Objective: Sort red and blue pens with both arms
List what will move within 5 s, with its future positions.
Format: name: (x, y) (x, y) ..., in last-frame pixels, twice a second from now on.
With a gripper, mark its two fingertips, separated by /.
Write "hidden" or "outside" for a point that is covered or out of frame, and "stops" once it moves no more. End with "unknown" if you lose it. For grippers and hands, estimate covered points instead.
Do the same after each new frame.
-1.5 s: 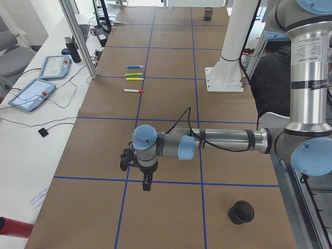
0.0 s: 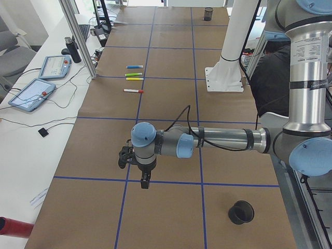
robot's left gripper: (147, 186)/(150, 167) (146, 185)/(149, 167) (142, 181)/(146, 163) (133, 162)/(140, 146) (128, 140)/(136, 128) (122, 114)/(130, 103) (122, 98)/(129, 88) (127, 95)/(133, 86) (130, 90)/(135, 82) (130, 92)/(135, 84) (132, 93)/(137, 85)
robot's right gripper: (164, 6)/(166, 2) (164, 6)/(166, 2) (161, 6)/(163, 2) (155, 10)/(155, 5) (151, 15)/(150, 10) (152, 17)/(150, 12) (150, 20)/(148, 15) (148, 27)/(145, 22) (148, 32)/(146, 27) (148, 34)/(146, 29) (148, 34)/(146, 30)

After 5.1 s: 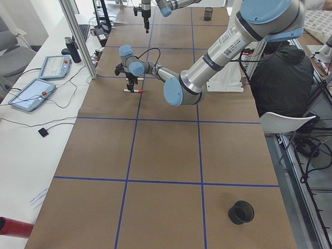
white marker with red cap: (133, 91) (133, 91) (133, 91) (132, 89) (130, 85) (128, 83) (126, 84) (125, 99) (123, 113) (123, 125) (127, 130)
robot's left gripper: (133, 93)/(137, 85) (135, 92)/(138, 86) (137, 93)/(139, 88) (137, 94)/(139, 90) (136, 89)/(136, 87) (135, 79)/(134, 78) (131, 85)/(130, 83) (129, 101)/(128, 99) (127, 118)/(126, 116) (130, 125)/(129, 123) (134, 128)/(133, 126)
robot's right gripper: (148, 35)/(147, 30) (148, 36)/(147, 31) (147, 37)/(146, 32) (147, 37)/(146, 33) (145, 38)/(145, 34) (139, 43)/(140, 38) (138, 49)/(138, 44) (136, 56)/(136, 51) (135, 63)/(135, 57) (136, 68)/(137, 62) (137, 69)/(138, 64)

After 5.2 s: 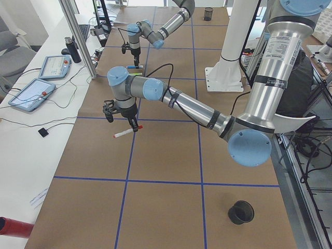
white marker with red cap: (128, 131) (133, 135) (137, 139) (144, 145) (152, 154) (161, 163) (175, 184) (198, 195) (216, 193) (234, 191) (242, 193)
blue marker: (135, 67) (135, 67) (135, 67) (134, 66) (132, 64) (130, 62) (129, 55) (131, 47) (134, 39) (137, 30) (142, 26)
robot's left gripper: (136, 132)/(135, 129) (142, 138)/(141, 136) (146, 140)/(145, 138) (149, 140)/(148, 138) (157, 148)/(156, 146) (169, 163)/(168, 161) (182, 182)/(181, 179) (206, 195)/(204, 192) (227, 191)/(225, 188) (241, 187)/(239, 184) (251, 190)/(248, 187)
robot's right gripper: (138, 69)/(138, 64) (139, 70)/(139, 66) (139, 70)/(139, 66) (139, 69)/(140, 68) (138, 68)/(138, 67) (135, 64)/(135, 63) (134, 58)/(134, 57) (136, 50)/(136, 48) (140, 44)/(140, 42) (142, 33)/(142, 31) (149, 24)/(148, 23)

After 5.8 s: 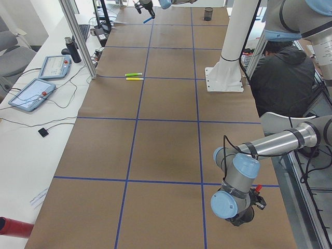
white marker with red cap: (253, 198) (253, 199) (252, 200) (247, 206) (243, 210) stops
blue marker: (149, 19) (149, 19) (150, 19) (151, 18) (153, 16) (161, 10) (168, 5) (178, 3) (189, 1) (197, 1) (203, 2)
robot's left gripper: (258, 193)/(254, 191) (259, 194)/(255, 192) (258, 195)/(254, 193) (258, 199)/(244, 189) (246, 200)/(229, 186) (218, 193)/(205, 177) (188, 181)/(179, 163) (173, 177)/(168, 158) (171, 174)/(165, 155) stops
robot's right gripper: (155, 21)/(154, 19) (156, 20)/(155, 19) (156, 20)/(155, 19) (156, 20)/(155, 19) (158, 17)/(158, 16) (165, 12)/(164, 11) (172, 6)/(172, 5) (183, 3)/(182, 2) (195, 1)/outside (203, 2)/(203, 1) (208, 3)/(208, 2)

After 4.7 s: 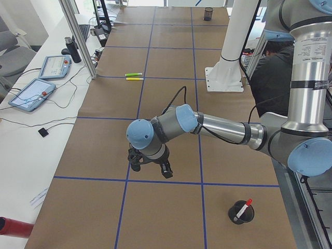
blue marker: (200, 1) (204, 2) (208, 2) (209, 4) (210, 6) (210, 7) (210, 9) (209, 11) stops
robot's left gripper: (170, 172)/(165, 153) (171, 170)/(165, 151) (170, 169)/(165, 150) (169, 169)/(164, 150) (169, 169)/(164, 150) (168, 169)/(164, 149) (167, 167)/(163, 148) (164, 165)/(160, 146) (160, 167)/(157, 148) (152, 173)/(151, 154) (143, 180)/(144, 161)
robot's right gripper: (205, 3)/(205, 2) (210, 3)/(210, 2) (213, 4)/(213, 3) (213, 4)/(214, 4) (215, 5)/(215, 4) (214, 7)/(215, 5) (207, 6)/(209, 2) (194, 5)/(196, 0) (179, 8)/(182, 2) (169, 8)/(170, 3) (164, 8)/(164, 5)

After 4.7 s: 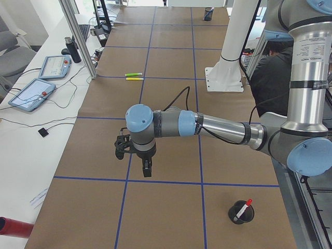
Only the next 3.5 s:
robot's left gripper: (149, 174)/(149, 155) (141, 186)/(143, 166) (137, 189)/(140, 169) (138, 175)/(141, 158) stops
robot's right gripper: (167, 8)/(167, 4) (163, 8)/(164, 4) (160, 7)/(162, 4) stops

